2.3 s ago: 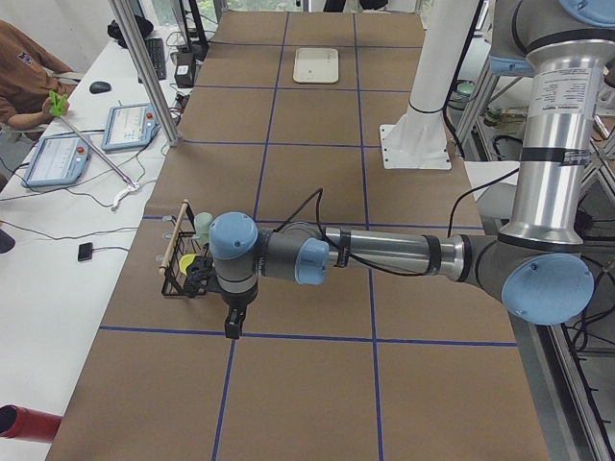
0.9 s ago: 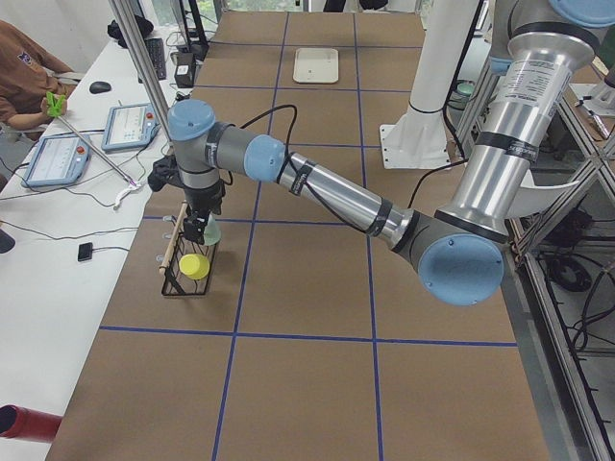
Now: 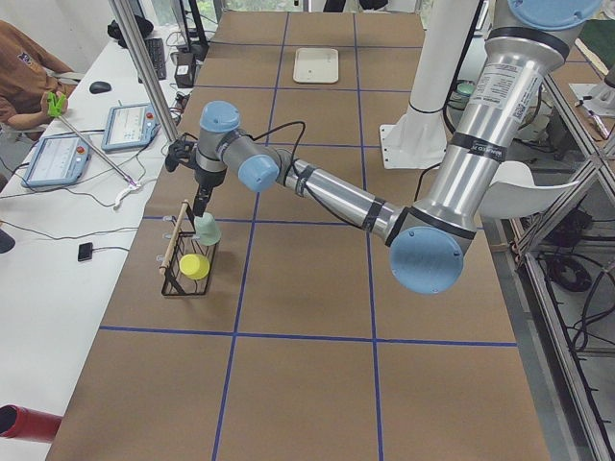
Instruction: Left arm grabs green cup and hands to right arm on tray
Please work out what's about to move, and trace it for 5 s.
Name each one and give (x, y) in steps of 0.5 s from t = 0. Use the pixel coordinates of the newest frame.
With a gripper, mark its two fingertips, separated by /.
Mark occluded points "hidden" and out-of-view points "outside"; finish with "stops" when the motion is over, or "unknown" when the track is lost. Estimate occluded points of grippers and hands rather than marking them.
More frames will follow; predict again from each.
pale green cup: (207, 229) (207, 229) (207, 229) (207, 229) (207, 229) (207, 229) (206, 228) (204, 228) (202, 227) (200, 224) (199, 214)
robot's left gripper: (199, 216)/(209, 192) (202, 222)/(205, 199) (204, 228)/(207, 206) (209, 233)/(212, 212) (209, 236)/(212, 216) (207, 239)/(211, 219) (205, 237)/(209, 217) (202, 237)/(206, 217) (201, 233)/(204, 218) (193, 231)/(196, 216) (190, 221)/(194, 206)

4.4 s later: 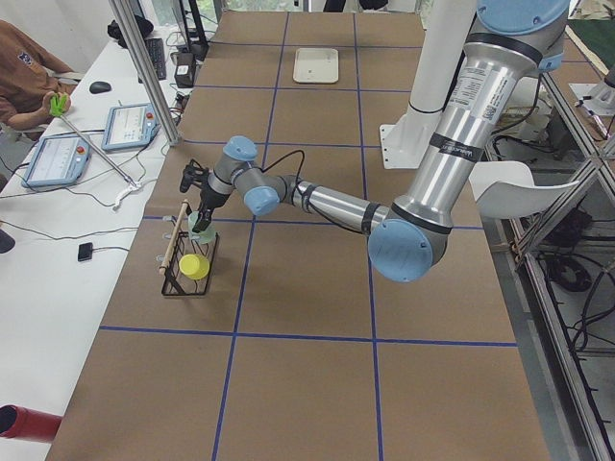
pale green cup: (201, 227) (199, 216) (198, 206) (201, 192) (208, 176) (214, 160) hidden hidden hidden hidden hidden
robot's left gripper: (196, 232)/(199, 217) (190, 224)/(193, 209) (191, 214)/(195, 198) (190, 192)/(193, 176) (197, 180)/(197, 163) (212, 166)/(209, 149) (234, 138)/(228, 121) (248, 110)/(238, 92) (269, 86)/(256, 70) (280, 77)/(267, 62) (282, 71)/(268, 57)
robot's right gripper: (295, 6)/outside (295, 6)/outside (295, 6)/outside (293, 4)/outside (282, 13)/(281, 5) (263, 31)/(264, 27) (252, 51)/(257, 55) (262, 49)/(267, 64) (278, 44)/(281, 63) (285, 34)/(287, 56) (288, 27)/(288, 50)

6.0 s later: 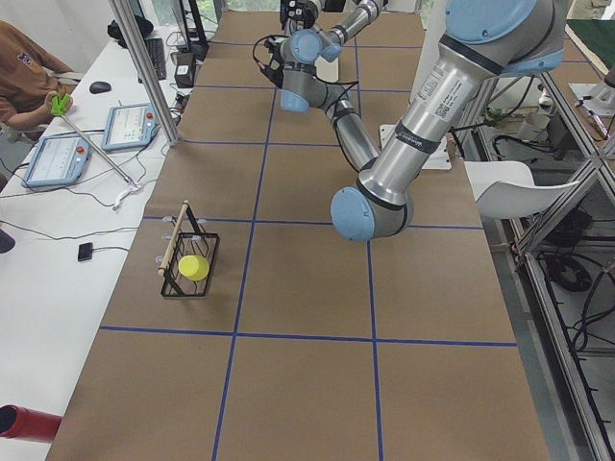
robot's left gripper: (285, 65)/(271, 52) (288, 64)/(274, 51) (293, 65)/(279, 52) (298, 65)/(284, 52) stops
robot's right gripper: (294, 20)/(293, 46) (293, 19)/(292, 45) (293, 19)/(292, 45) (293, 20)/(292, 46) (293, 22)/(292, 47) (293, 22)/(292, 48) (293, 25)/(292, 46) (292, 28)/(291, 45) (292, 30)/(291, 43) stops

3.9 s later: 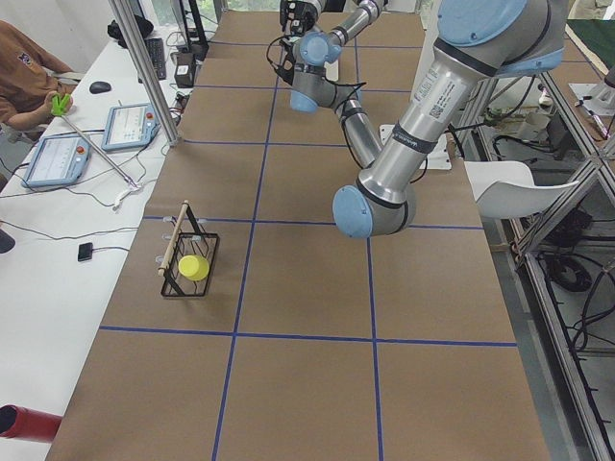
robot's left gripper: (301, 62)/(287, 49) (301, 62)/(287, 50) (301, 62)/(287, 50) (301, 62)/(287, 50) (301, 62)/(287, 50) (300, 64)/(286, 51) (300, 64)/(286, 51) (301, 66)/(285, 50) (302, 69)/(285, 49) (301, 71)/(283, 50) (296, 77)/(283, 53)
robot's right gripper: (292, 30)/(291, 44) (292, 31)/(292, 42) (292, 32)/(291, 43) (291, 35)/(291, 44) (291, 37)/(291, 45) (292, 37)/(292, 43) (292, 39)/(292, 43) (292, 40)/(292, 42) (292, 40)/(292, 41) (282, 43)/(281, 44) (258, 34)/(258, 34)

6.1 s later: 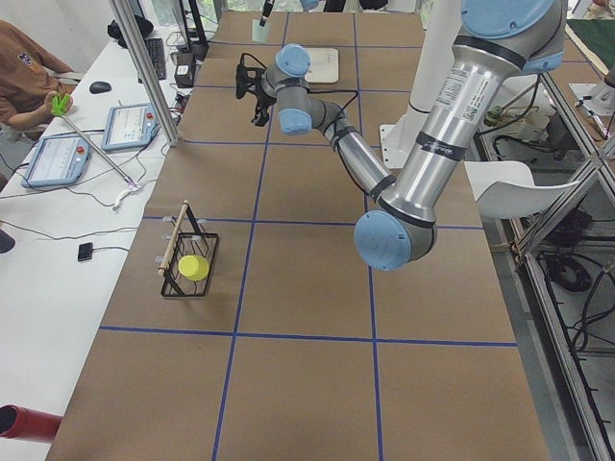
pale green cup: (260, 31) (277, 35) (294, 39) (306, 44) (311, 50) (316, 57) stops
robot's left gripper: (254, 120)/(254, 93) (245, 160)/(248, 135) (241, 192)/(248, 169) (239, 203)/(249, 181) (240, 205)/(250, 183) (240, 205)/(250, 183) (240, 205)/(250, 183) (240, 204)/(250, 182) (242, 214)/(252, 192) (245, 239)/(254, 216) (241, 279)/(255, 255)
robot's right gripper: (260, 26)/(260, 26) (276, 31)/(275, 31) (294, 39)/(294, 38) (309, 46)/(308, 46) (313, 55)/(313, 54) (314, 57)/(314, 56) (315, 59)/(313, 54) (314, 53)/(309, 42) (303, 37)/(300, 27) (292, 30)/(291, 20) (286, 21)/(287, 12)

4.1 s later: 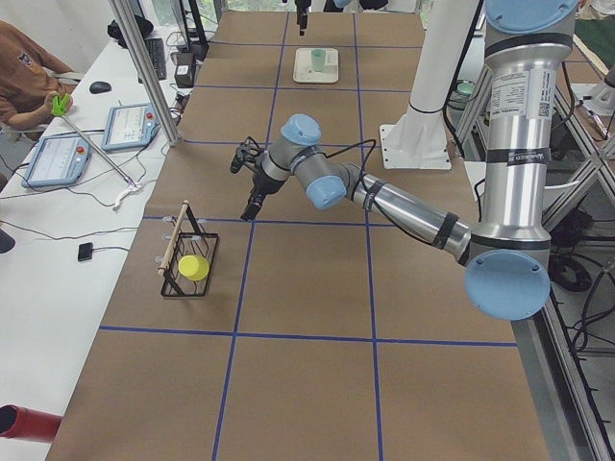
reacher stick with green handle: (94, 149) (94, 149) (94, 149) (95, 147) (96, 145) (96, 141) (98, 136) (99, 132) (96, 142) (96, 146) (95, 148)
robot's left gripper: (243, 218)/(253, 195) (244, 245)/(254, 222) (240, 285)/(255, 261) (254, 313)/(267, 283) (279, 329)/(287, 295) (290, 338)/(296, 303) (288, 337)/(294, 302) (287, 337)/(293, 302) (286, 341)/(293, 306) stops
robot's right gripper: (301, 36)/(298, 26) (291, 30)/(290, 19) (285, 19)/(286, 10) (285, 2)/outside outside outside (304, 1)/outside stops

